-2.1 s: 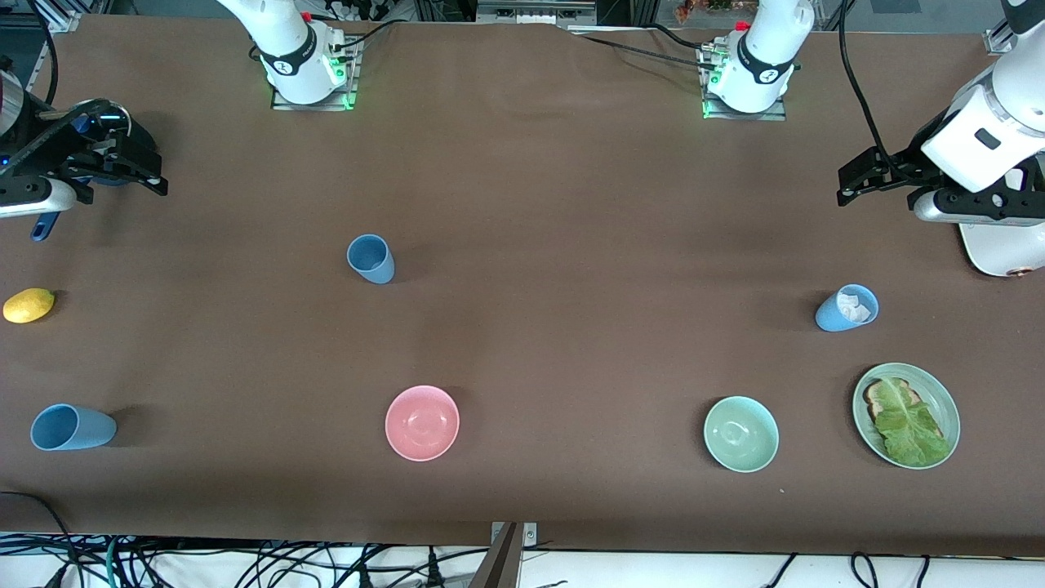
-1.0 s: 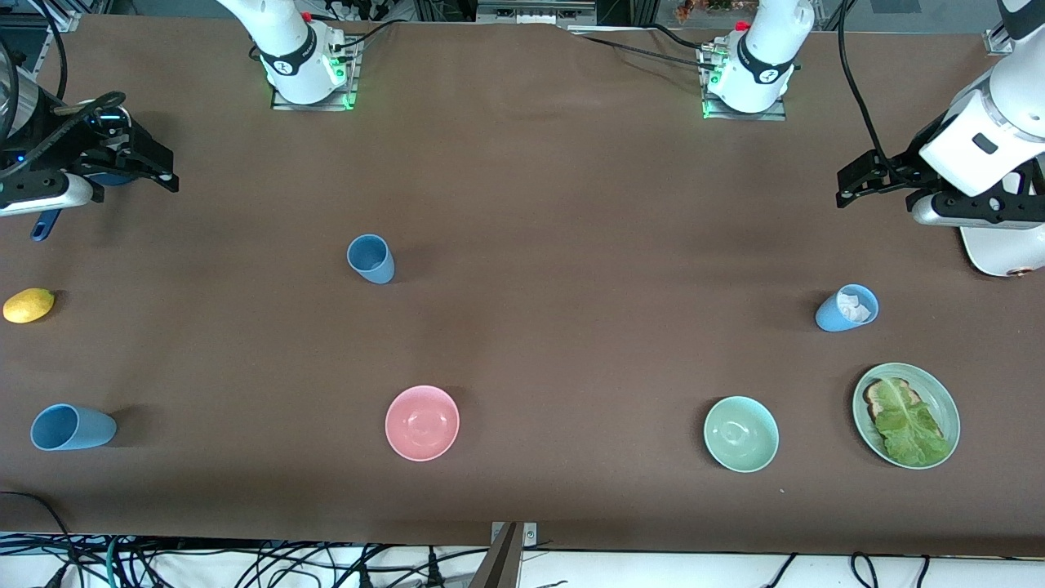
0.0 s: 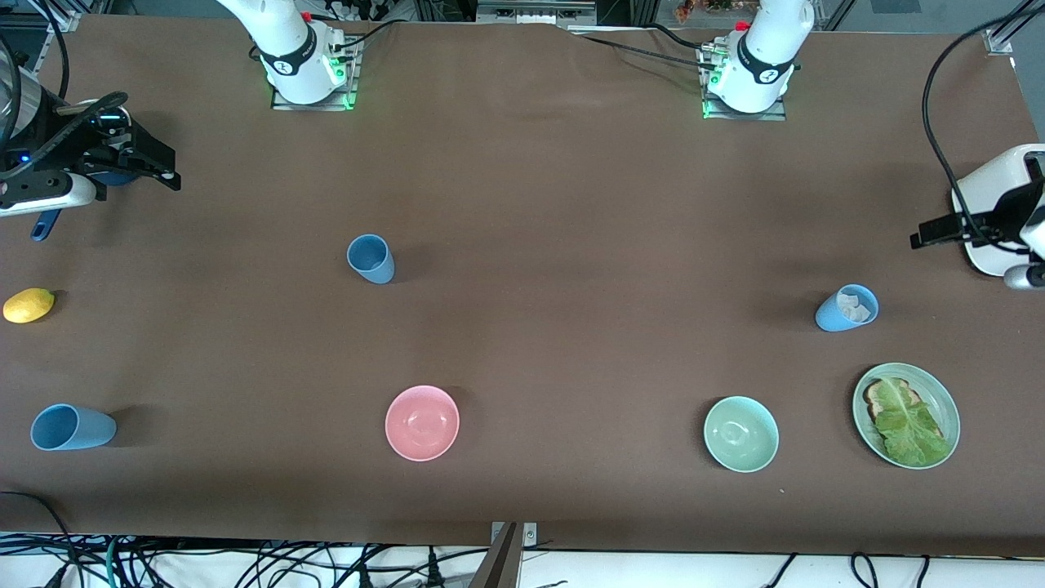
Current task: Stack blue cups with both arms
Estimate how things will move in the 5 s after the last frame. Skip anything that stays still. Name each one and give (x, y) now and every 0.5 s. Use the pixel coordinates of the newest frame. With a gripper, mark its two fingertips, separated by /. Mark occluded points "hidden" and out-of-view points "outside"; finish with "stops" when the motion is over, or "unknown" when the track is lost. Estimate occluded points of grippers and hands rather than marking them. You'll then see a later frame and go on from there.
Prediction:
blue cup with white contents: (846, 309) (846, 309) (846, 309) (843, 309) (831, 310) (820, 312) (707, 294) (596, 281) (554, 288) stops
robot's left gripper: (914, 242)/(971, 241) (895, 290)/(947, 292) (864, 304)/(910, 309) (852, 307)/(886, 310) (862, 311)/(864, 311) (841, 315)/(844, 315) (723, 295)/(726, 295) (603, 270)/(605, 269) (567, 285)/(570, 285) (557, 287)/(575, 285) (556, 275)/(601, 270)
robot's right gripper: (108, 195)/(176, 185) (115, 195)/(181, 186) (128, 198)/(193, 189) (127, 195)/(192, 186) (127, 196)/(192, 187) (127, 195)/(192, 186) (127, 195)/(192, 186) (127, 194)/(192, 185) (127, 195)/(192, 186) (126, 197)/(191, 187) (138, 204)/(202, 194)

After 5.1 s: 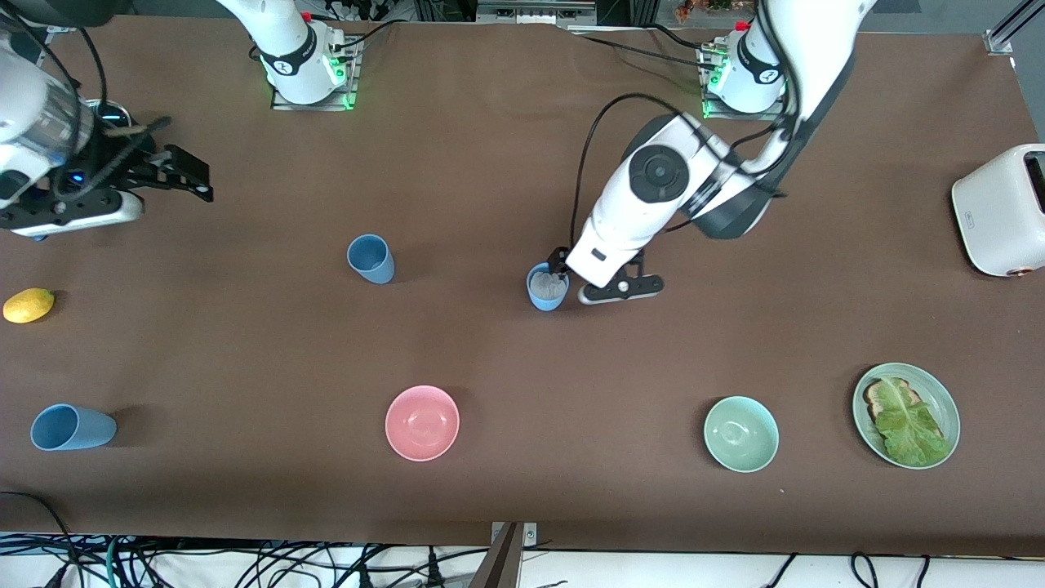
empty blue cup: (371, 258) (371, 258) (371, 258) (371, 258) (371, 258) (372, 260) (373, 262) (394, 257) (466, 240) (541, 237) (555, 249)
robot's left gripper: (563, 273)/(609, 267) (676, 245)/(733, 241) (812, 228)/(876, 236) (869, 222)/(932, 231) (885, 218)/(946, 223) (879, 215)/(943, 221) (877, 215)/(941, 221) (872, 210)/(934, 217) stops
robot's right gripper: (146, 208)/(209, 198) (232, 239)/(289, 232) (285, 252)/(335, 247) (306, 248)/(351, 243) (317, 259)/(358, 255) (338, 262)/(363, 260) (351, 265)/(353, 265) (345, 266)/(347, 266) (441, 237)/(443, 237) (531, 231)/(534, 231) (531, 244)/(533, 244)

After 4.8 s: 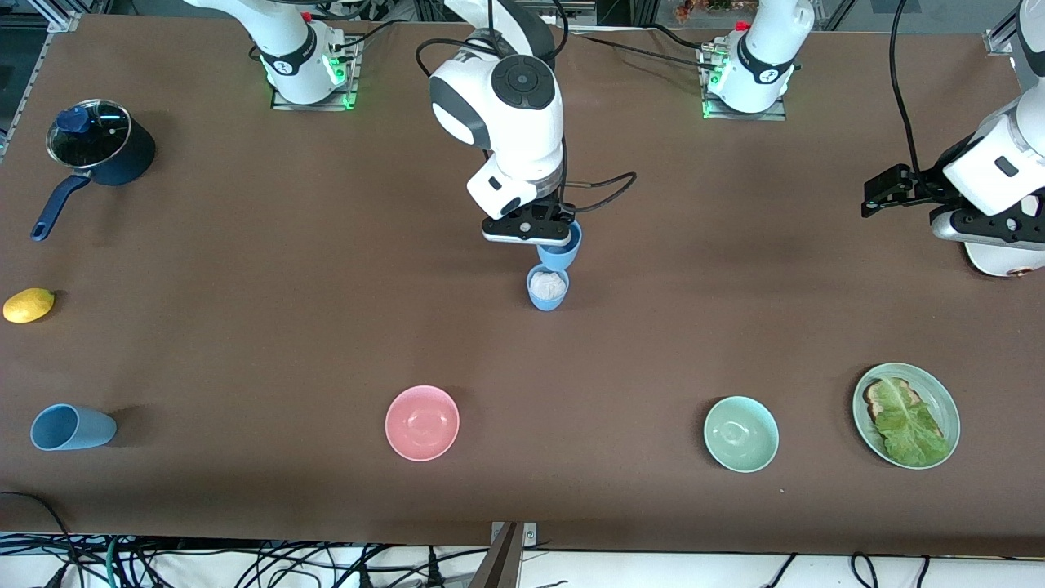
empty blue cup: (558, 245) (552, 254) (552, 259) (550, 263) (549, 276) stops
robot's right gripper: (534, 239)/(536, 240) (528, 247)/(530, 247) (528, 254)/(530, 254) (527, 256)/(529, 257) (517, 269)/(527, 270) (483, 272)/(529, 279) (366, 278)/(426, 278) (189, 228)/(257, 219) (126, 172)/(195, 170) (108, 173)/(176, 172) (106, 174)/(174, 173)

